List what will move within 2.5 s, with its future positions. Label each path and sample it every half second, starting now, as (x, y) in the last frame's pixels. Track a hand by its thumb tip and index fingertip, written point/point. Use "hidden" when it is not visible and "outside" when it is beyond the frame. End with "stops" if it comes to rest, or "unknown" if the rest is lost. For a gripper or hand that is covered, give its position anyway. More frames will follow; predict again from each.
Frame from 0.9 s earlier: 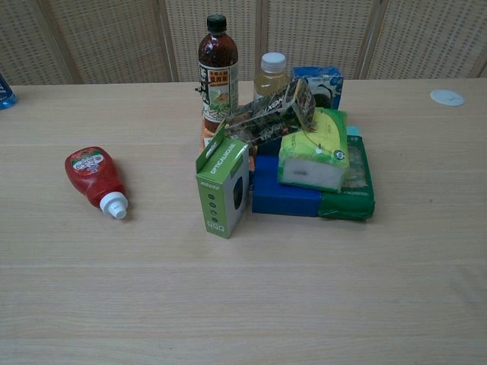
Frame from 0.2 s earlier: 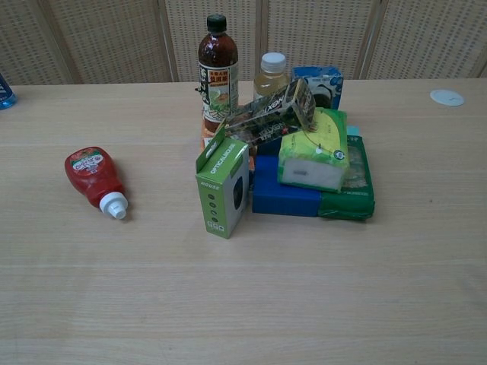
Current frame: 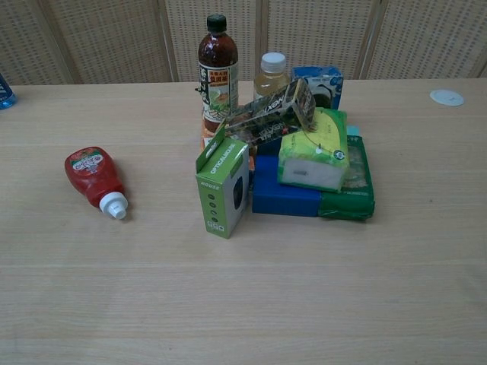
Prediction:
red ketchup bottle: (97, 180) (97, 180) (97, 180) (100, 177) (96, 184) (78, 135)
robot hand: outside (19, 180)/(96, 121) (57, 195)/(125, 145) (89, 202)/(148, 155) (93, 202)/(127, 172) (83, 157)/(100, 132)

